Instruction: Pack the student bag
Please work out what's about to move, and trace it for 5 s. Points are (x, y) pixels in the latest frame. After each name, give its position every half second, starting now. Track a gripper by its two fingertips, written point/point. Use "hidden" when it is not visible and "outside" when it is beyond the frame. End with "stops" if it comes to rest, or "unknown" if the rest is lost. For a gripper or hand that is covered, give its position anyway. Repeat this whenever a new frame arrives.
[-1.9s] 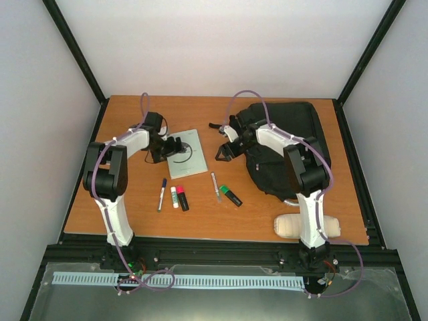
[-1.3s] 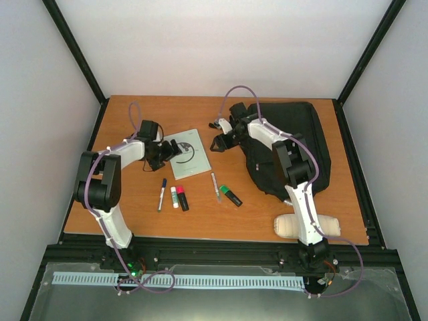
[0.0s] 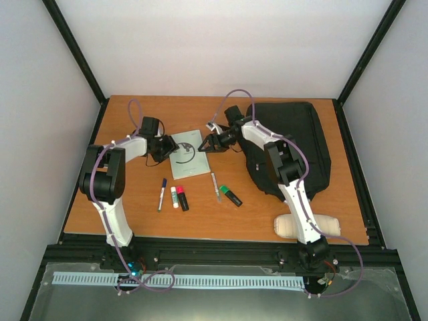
pale green book: (189, 154) (193, 153) (195, 153) (195, 152) (194, 151) (193, 149) (193, 148) (190, 148) (215, 126) (225, 151) (230, 165)
robot's left gripper: (170, 157)/(180, 149) (171, 156)/(180, 149) (176, 157)/(186, 149) (168, 164)/(179, 156) (176, 155)/(179, 153) (176, 154)/(177, 153) (173, 157)/(179, 152) (171, 162)/(184, 152) (170, 149)/(185, 141) (191, 140)/(202, 140) (202, 152)/(211, 154)
robot's right gripper: (197, 151)/(204, 152) (195, 140)/(200, 143) (189, 145)/(196, 146) (203, 151)/(215, 150) (200, 151)/(211, 151) (200, 144)/(207, 149) (198, 148)/(204, 150) (199, 146)/(201, 147) (224, 122)/(227, 122) (234, 147)/(235, 144) (238, 158)/(238, 155)

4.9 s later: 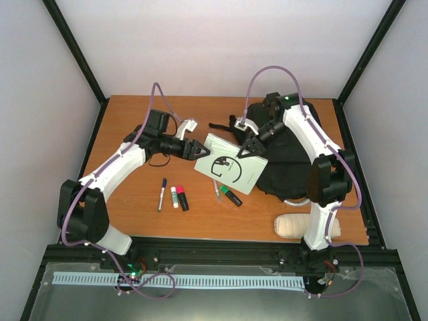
pale green book: (231, 164) (225, 172) (224, 179) (225, 184) (222, 184) (219, 151) (217, 121) (222, 112) (225, 106) (227, 102) (229, 104)
robot's left gripper: (202, 152)/(210, 153) (196, 142)/(207, 148) (204, 154)/(213, 163) (207, 166)/(211, 170) (211, 168)/(213, 170) (205, 137)/(208, 137) (195, 115)/(198, 112) (201, 110)/(202, 107) (203, 110)/(204, 107) (204, 112)/(206, 109) (208, 117)/(210, 113)
robot's right gripper: (238, 157)/(239, 155) (232, 164)/(232, 162) (227, 171)/(227, 168) (230, 174)/(229, 170) (231, 165)/(230, 157) (256, 134)/(262, 131) (252, 130)/(258, 134) (232, 119)/(237, 126) (234, 110)/(237, 116) (238, 104)/(240, 108) (240, 102)/(241, 106)

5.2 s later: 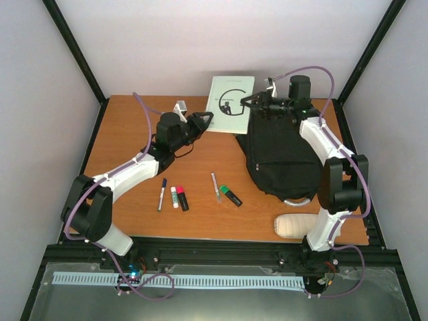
pale green book: (229, 104) (259, 106) (293, 122) (298, 140) (299, 143) (293, 145) (287, 145) (298, 139) (308, 147) stops
black backpack: (286, 150) (286, 150) (286, 150) (286, 149) (275, 147) (255, 143) (251, 141) stops
robot's left gripper: (209, 120)/(213, 115) (208, 129)/(219, 120) (228, 137)/(240, 130) (245, 143)/(256, 139) (245, 141)/(246, 141) (219, 139)/(220, 138) (218, 139)/(219, 138) (205, 133)/(220, 129) (240, 148)/(253, 158) (253, 170)/(263, 181) (256, 177)/(264, 186)
robot's right gripper: (241, 102)/(242, 105) (269, 98)/(270, 100) (305, 120)/(308, 120) (303, 141)/(307, 140) (307, 144)/(311, 144) (288, 143)/(291, 141) (280, 146)/(283, 144) (303, 135)/(306, 134) (314, 146)/(317, 146) stops

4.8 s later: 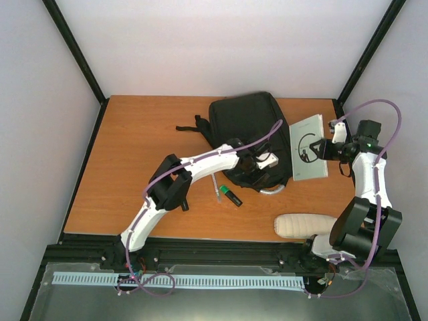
pale green book: (308, 148) (308, 148) (309, 145) (305, 143) (299, 152) (298, 161) (295, 164) (285, 161) (269, 160) (261, 162) (261, 165)
black backpack: (251, 141) (251, 141) (251, 139) (248, 136) (246, 135) (247, 135) (247, 134) (245, 134) (242, 135) (240, 136) (239, 137)
robot's left gripper: (256, 176)/(264, 186) (259, 178)/(265, 187) (260, 171)/(260, 172) (254, 137)/(254, 137) (250, 129)/(251, 129) (250, 131)/(250, 132) (252, 130)/(252, 131) (250, 117)/(250, 117) (246, 122)/(246, 122) (243, 126)/(243, 126) (241, 129)/(242, 129)
robot's right gripper: (312, 146)/(315, 146) (311, 146)/(315, 146) (311, 147)/(314, 148) (310, 138)/(313, 139) (304, 148)/(306, 150) (303, 159)/(305, 161) (299, 164)/(301, 166) (288, 154)/(289, 156) (267, 149)/(268, 151) (264, 150)/(272, 155) (272, 152)/(284, 151)

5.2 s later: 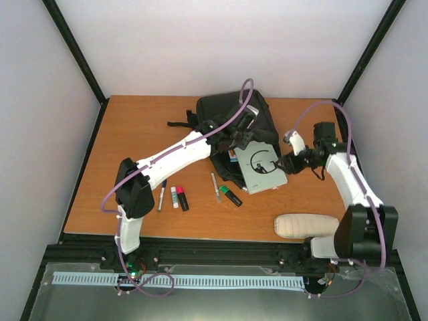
pale green book: (260, 167) (260, 167) (259, 166) (256, 162) (249, 148) (245, 137) stops
robot's left gripper: (241, 130)/(241, 130) (241, 131)/(241, 131) (241, 131)/(242, 132) (242, 132)/(243, 132) (244, 133)/(245, 133) (244, 132)/(244, 133) (244, 133)/(244, 133) (239, 142)/(239, 142) stops
robot's right gripper: (275, 165)/(284, 159) (268, 187)/(271, 173) (265, 187)/(265, 172) (266, 185)/(266, 174) (256, 168)/(257, 158) (250, 155)/(254, 146) (255, 158)/(260, 146) (275, 200)/(277, 190) (289, 226)/(288, 218) (290, 231)/(289, 221) (291, 238)/(289, 219)

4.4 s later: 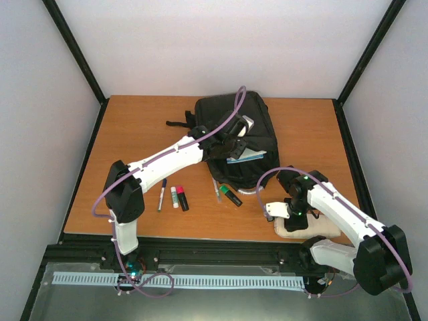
beige pencil case: (307, 226) (308, 223) (307, 217) (298, 201) (285, 188) (278, 188) (278, 189) (278, 187) (276, 180) (265, 172) (258, 174)
robot's right gripper: (290, 231)/(289, 221) (291, 238)/(289, 220) (292, 231)/(291, 210) (286, 199)/(287, 192) (269, 187)/(270, 183) (260, 192)/(266, 177) (282, 203)/(288, 187) (290, 205)/(296, 187) (292, 185)/(293, 182) (279, 177)/(281, 174) (264, 182)/(265, 180)

